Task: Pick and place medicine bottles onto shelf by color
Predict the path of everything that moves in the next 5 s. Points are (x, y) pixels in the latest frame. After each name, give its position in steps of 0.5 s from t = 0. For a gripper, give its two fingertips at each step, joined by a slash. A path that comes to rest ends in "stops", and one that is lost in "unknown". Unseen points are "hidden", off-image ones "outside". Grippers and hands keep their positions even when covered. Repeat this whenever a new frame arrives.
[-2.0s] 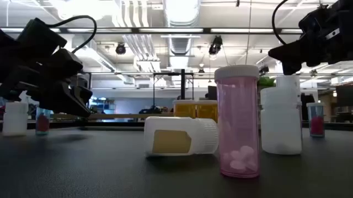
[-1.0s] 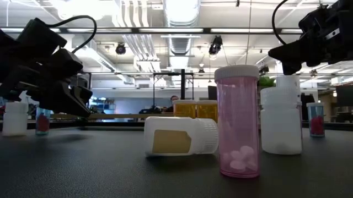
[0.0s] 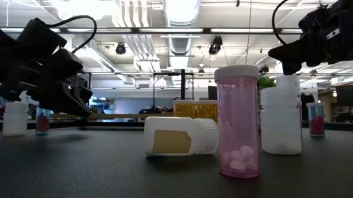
left gripper: (88, 116)/(91, 113) (88, 116)/(91, 113) (88, 116)/(91, 113) (88, 116)/(91, 113) (88, 116)/(91, 113) (94, 103)/(96, 100) (103, 80)/(104, 79) (113, 45)/(114, 43) (123, 14)/(123, 12) (134, 4)/(134, 2) (136, 16)/(136, 15)

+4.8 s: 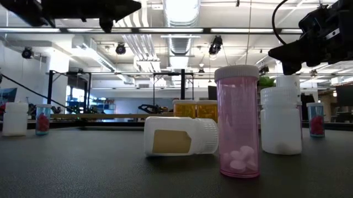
left gripper: (141, 7)/(141, 5) (128, 31)/(129, 30) (119, 55)/(120, 54) (108, 79)/(110, 78) (99, 99)/(101, 98) (93, 102)/(96, 101) (97, 100)/(99, 99) (98, 99)/(101, 98) (95, 100)/(97, 100) (89, 101)/(96, 101) (68, 103)/(88, 103)

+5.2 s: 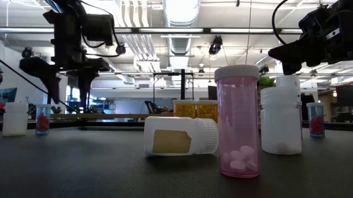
blue vial with red pills: (43, 119) (43, 119) (43, 119) (43, 119) (46, 117) (63, 105) (80, 93) (89, 96) (95, 102) (97, 105) (97, 105)
left gripper: (57, 104)/(83, 103) (36, 103)/(68, 105) (30, 110)/(63, 111) (30, 114)/(60, 115) (38, 116)/(55, 116) (57, 104)/(71, 104) (75, 93)/(86, 93) (84, 95)/(94, 95) (90, 101)/(99, 101) (93, 104)/(101, 104) (93, 104)/(101, 104)

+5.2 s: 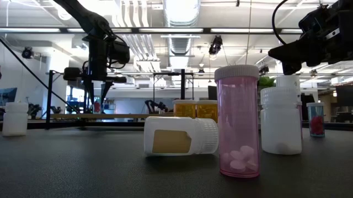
blue vial with red pills: (97, 105) (97, 105) (98, 105) (102, 105) (102, 105) (103, 105) (104, 105) (108, 103) (108, 102) (106, 104) (103, 106)
left gripper: (93, 104)/(101, 104) (93, 104)/(101, 104) (94, 105)/(102, 105) (98, 105)/(105, 105) (98, 105)/(106, 105) (99, 106)/(107, 106) (100, 106)/(108, 106) (104, 104)/(111, 103) (104, 103)/(110, 102) (103, 105)/(110, 104) (100, 107)/(107, 107)

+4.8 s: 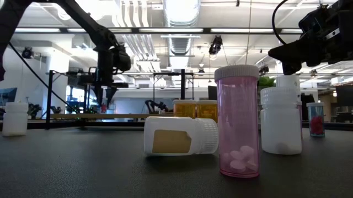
white medicine bottle: (15, 119) (15, 119) (15, 119) (15, 119) (15, 119) (15, 119) (15, 119) (15, 119) (15, 119) (15, 119) (28, 119)
left gripper: (100, 107)/(108, 107) (99, 108)/(106, 108) (98, 107)/(106, 107) (97, 104)/(106, 105) (100, 93)/(115, 92) (96, 87)/(116, 88) (58, 96)/(85, 98) (16, 101)/(52, 105) (0, 108)/(33, 112) (0, 115)/(32, 118) (16, 115)/(41, 116)

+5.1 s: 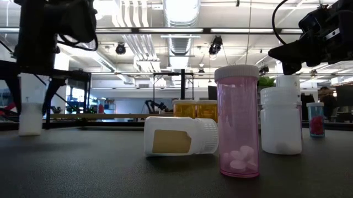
white medicine bottle: (31, 119) (90, 95) (112, 96) (127, 98) (125, 101) (123, 104) (121, 106) stops
left gripper: (19, 115)/(42, 115) (83, 91)/(98, 91) (105, 93)/(117, 93) (122, 96)/(132, 96) (120, 99)/(130, 99) (118, 102)/(128, 102) (117, 104)/(126, 105) (115, 104)/(125, 105) (113, 100)/(124, 100) (109, 89)/(123, 88) (106, 82)/(121, 81)

